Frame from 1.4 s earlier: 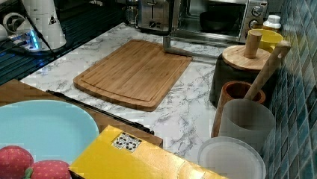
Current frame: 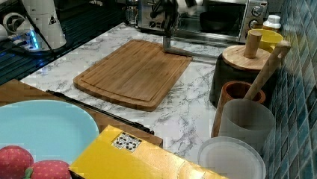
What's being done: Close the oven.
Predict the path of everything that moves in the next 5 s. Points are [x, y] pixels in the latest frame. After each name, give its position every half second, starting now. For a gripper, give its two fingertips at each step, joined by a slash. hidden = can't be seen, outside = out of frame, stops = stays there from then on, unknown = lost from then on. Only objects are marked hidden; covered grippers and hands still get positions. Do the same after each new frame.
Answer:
glass oven door: [202, 49] [202, 49] [202, 49] [202, 49] [202, 49] [202, 49] [202, 49] [202, 48] [203, 40] [205, 32] [206, 25]
black robot gripper: [168, 36]/[164, 30] [180, 43]/[177, 38] [193, 51]/[190, 47] [197, 53]/[194, 50] [196, 52]/[194, 50] [195, 52]/[193, 50] [194, 55]/[192, 53] [195, 54]/[193, 52] [196, 45]/[194, 43] outside outside

